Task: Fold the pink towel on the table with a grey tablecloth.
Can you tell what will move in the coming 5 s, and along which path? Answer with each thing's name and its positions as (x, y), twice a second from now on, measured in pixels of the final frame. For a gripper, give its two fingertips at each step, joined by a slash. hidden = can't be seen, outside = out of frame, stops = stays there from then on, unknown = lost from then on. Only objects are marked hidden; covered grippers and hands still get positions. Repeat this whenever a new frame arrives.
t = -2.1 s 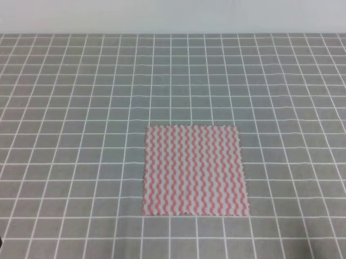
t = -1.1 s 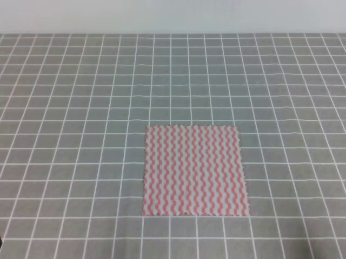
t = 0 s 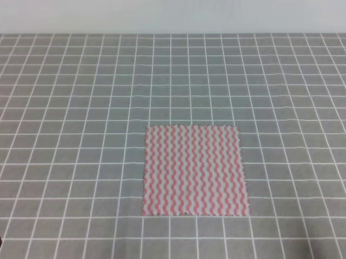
left gripper: outside outside outside (24, 200)/(22, 248) (73, 182)/(66, 221) (121, 186)/(111, 217) (155, 189)/(148, 221) (151, 185)/(147, 218) stops
right gripper: outside outside outside outside (307, 194)/(305, 205) (244, 194)/(244, 205) (241, 190)/(241, 203) (239, 184)/(238, 203) (235, 184)/(235, 204) (235, 186)/(236, 206) (234, 188)/(235, 209)

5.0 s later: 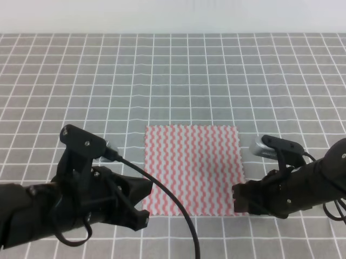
pink zigzag towel: (194, 170) (194, 170) (190, 167) (188, 162) (187, 160) (187, 160) (187, 159) (187, 158) (188, 158) (192, 153) (194, 150)
left gripper: (151, 185)/(147, 218) (151, 185)/(147, 218) (151, 185)/(143, 231) (159, 193)/(150, 243) (168, 200)/(155, 237) (162, 211)/(150, 243) (158, 208)/(149, 239) (155, 205)/(148, 240) (156, 198)/(153, 236) (161, 170)/(165, 204) (163, 155)/(169, 184)
right gripper: (234, 188)/(235, 209) (234, 192)/(242, 210) (227, 169)/(233, 186) (218, 151)/(224, 167) (217, 143)/(223, 159) (217, 143)/(223, 158) (217, 144)/(223, 158) (217, 144)/(224, 158) (218, 145)/(224, 158) (219, 142)/(226, 157) (220, 137)/(229, 153)

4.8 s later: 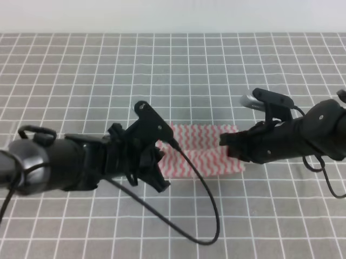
left gripper: (163, 155)/(168, 185) (162, 155)/(169, 183) (162, 148)/(170, 175) (162, 141)/(171, 167) (159, 137)/(166, 162) (158, 137)/(164, 163) (153, 130)/(159, 153) (158, 117)/(164, 139) (184, 139)/(184, 156) (184, 140)/(184, 159) (182, 133)/(183, 150)
right gripper: (221, 139)/(229, 154) (220, 135)/(228, 151) (222, 133)/(230, 150) (223, 125)/(230, 143) (223, 123)/(230, 140) (223, 122)/(230, 139) (222, 123)/(230, 140) (222, 124)/(230, 140) (222, 124)/(230, 140) (224, 120)/(232, 137) (221, 116)/(228, 132)

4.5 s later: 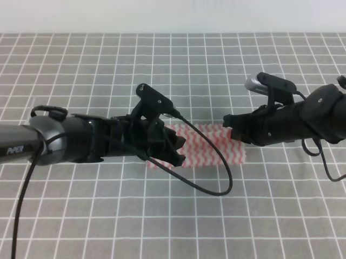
left gripper: (184, 140)/(184, 159) (182, 133)/(183, 150) (179, 125)/(183, 142) (178, 124)/(183, 139) (183, 143)/(188, 154) (194, 137)/(194, 150) (201, 140)/(199, 152) (202, 154)/(200, 162) (186, 124)/(184, 133) (167, 127)/(166, 134) (163, 135)/(163, 141)
right gripper: (224, 120)/(232, 137) (221, 116)/(228, 132) (219, 112)/(224, 128) (216, 113)/(220, 129) (214, 130)/(220, 148) (214, 129)/(220, 147) (218, 127)/(223, 146) (227, 123)/(231, 145) (227, 116)/(228, 139) (226, 103)/(225, 127) (230, 104)/(232, 127)

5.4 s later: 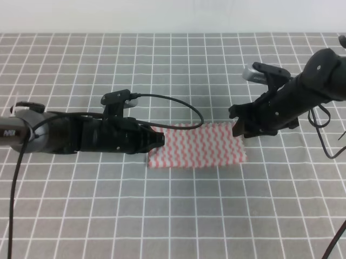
pink zigzag towel: (196, 146) (196, 146) (195, 146) (195, 145) (190, 144) (184, 144) (181, 145) (178, 145) (174, 145) stops
left gripper: (163, 136)/(163, 142) (163, 136)/(163, 142) (163, 136)/(163, 142) (163, 136)/(163, 142) (163, 136)/(163, 142) (163, 134)/(163, 140) (163, 129)/(162, 135) (161, 141)/(160, 148) stops
right gripper: (230, 112)/(234, 134) (229, 116)/(233, 138) (228, 119)/(232, 142) (225, 117)/(229, 143) (215, 111)/(219, 138) (198, 107)/(201, 134) (191, 107)/(195, 133) (187, 105)/(191, 131) (171, 105)/(174, 131) (163, 111)/(167, 137) (161, 116)/(166, 141)

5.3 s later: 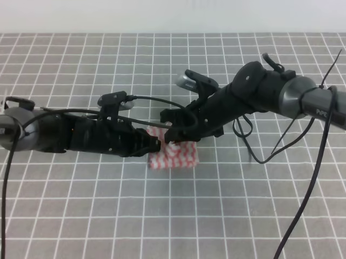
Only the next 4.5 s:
left gripper: (160, 142)/(159, 149) (139, 121)/(138, 128) (140, 114)/(139, 121) (142, 108)/(141, 115) (143, 107)/(143, 114) (144, 118)/(143, 125) (141, 117)/(141, 124) (139, 118)/(139, 125) (140, 119)/(139, 127) (161, 132)/(160, 139)
right gripper: (161, 115)/(166, 141) (160, 114)/(160, 139) (158, 119)/(157, 147) (157, 124)/(154, 156) (161, 116)/(160, 143) (175, 111)/(175, 136) (174, 108)/(174, 132) (173, 112)/(171, 135) (175, 111)/(176, 133) (176, 107)/(179, 129)

